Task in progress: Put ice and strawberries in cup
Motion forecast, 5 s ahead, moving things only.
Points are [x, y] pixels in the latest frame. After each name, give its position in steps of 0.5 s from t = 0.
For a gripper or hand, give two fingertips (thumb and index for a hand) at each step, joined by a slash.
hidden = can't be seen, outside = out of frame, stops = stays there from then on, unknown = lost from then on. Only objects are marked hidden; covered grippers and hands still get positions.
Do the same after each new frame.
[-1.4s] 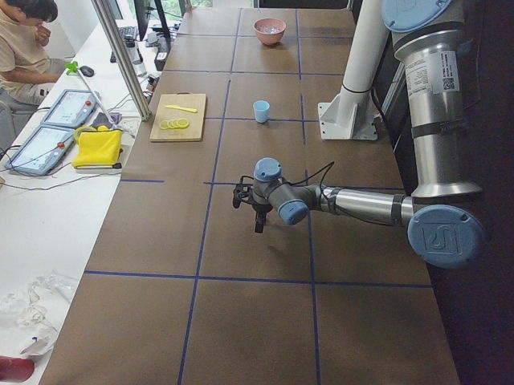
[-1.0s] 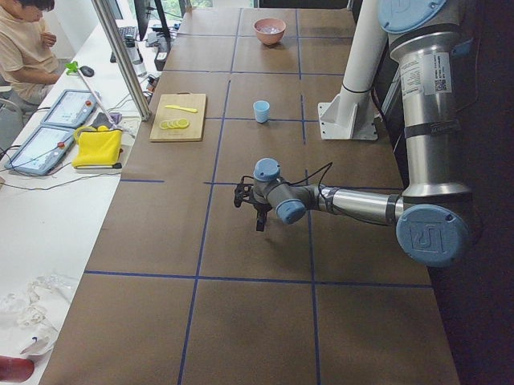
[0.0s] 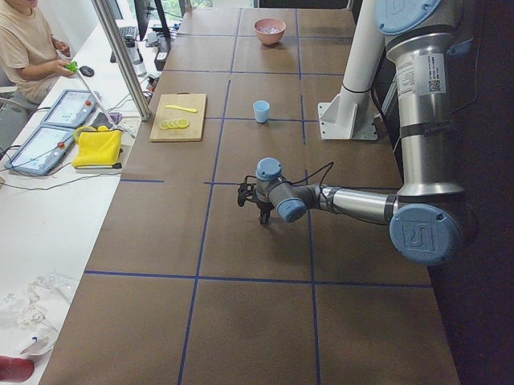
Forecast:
small red strawberry: hidden hidden [256, 177] [255, 152] [254, 120] [257, 105] hidden hidden hidden hidden hidden
reacher tool with green handle: [98, 101] [74, 104] [51, 107] [46, 126] [51, 146] [53, 148] stops
human hand on the left: [66, 47]/[68, 55] [65, 48]/[68, 55] [64, 48]/[68, 55] [64, 48]/[68, 55] [66, 48]/[71, 54] [74, 47]/[78, 50] [78, 47]/[82, 49] [79, 49]/[83, 51] outside outside outside
human hand on the right: [71, 63]/[76, 71] [60, 62]/[65, 68] [49, 61]/[55, 66] [46, 71]/[51, 77] [51, 79]/[54, 86] [68, 64]/[71, 69] [78, 62]/[82, 62] [84, 71]/[88, 64] [84, 73]/[89, 67] stops
robot's left gripper: [264, 226]/[266, 214] [263, 214]/[264, 207] [260, 183]/[261, 177] [256, 136]/[255, 131] [255, 105]/[253, 101] [259, 101]/[257, 97] [263, 103]/[261, 99] [265, 106]/[260, 94] [262, 119]/[261, 106] [234, 156]/[240, 142] [214, 225]/[225, 203]

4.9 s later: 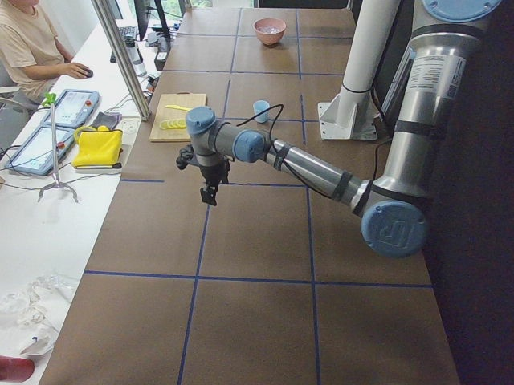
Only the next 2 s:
human hand on the left: outside outside [51, 8]/[54, 0] [47, 7]/[49, 0] [44, 6]/[44, 0]
robot's left gripper: [214, 207]/[226, 188] [228, 269]/[237, 242] [232, 283]/[239, 254] stops

